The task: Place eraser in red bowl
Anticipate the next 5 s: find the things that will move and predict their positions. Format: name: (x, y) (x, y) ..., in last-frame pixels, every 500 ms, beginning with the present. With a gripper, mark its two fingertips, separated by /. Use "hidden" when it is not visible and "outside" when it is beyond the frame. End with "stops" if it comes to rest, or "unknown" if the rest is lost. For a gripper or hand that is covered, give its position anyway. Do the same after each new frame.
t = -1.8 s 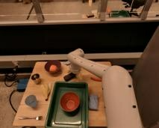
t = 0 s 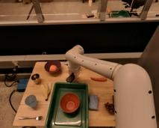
black eraser: (71, 78) (70, 78) (70, 79) (68, 73) (67, 69) (69, 68) (72, 67) (77, 69) (77, 73) (77, 77) (78, 81)
red bowl: (70, 103) (70, 105) (71, 107) stops
robot's right gripper: (73, 77)/(72, 76) (74, 77)/(72, 77) (72, 77)/(71, 76) (69, 71)/(68, 70) (70, 68)/(69, 67) (71, 62)/(70, 62) (78, 64)/(76, 63) (79, 68)/(78, 67) (79, 71)/(78, 70) (81, 75)/(79, 74) (81, 78)/(79, 78)

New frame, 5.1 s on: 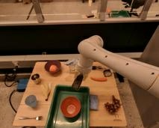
black eraser: (78, 82) (77, 86) (75, 91) (72, 96) (71, 98) (70, 100) (69, 101) (68, 102) (68, 103) (68, 104) (69, 104)
robot's right gripper: (80, 79)/(79, 79) (79, 84)/(77, 83) (77, 88)/(75, 88) (74, 93)/(73, 92) (73, 95)/(71, 95) (72, 97)/(70, 96) (71, 98)/(69, 97) (71, 99)/(67, 98) (72, 100)/(64, 99) (74, 100)/(63, 100) (73, 101)/(65, 101)

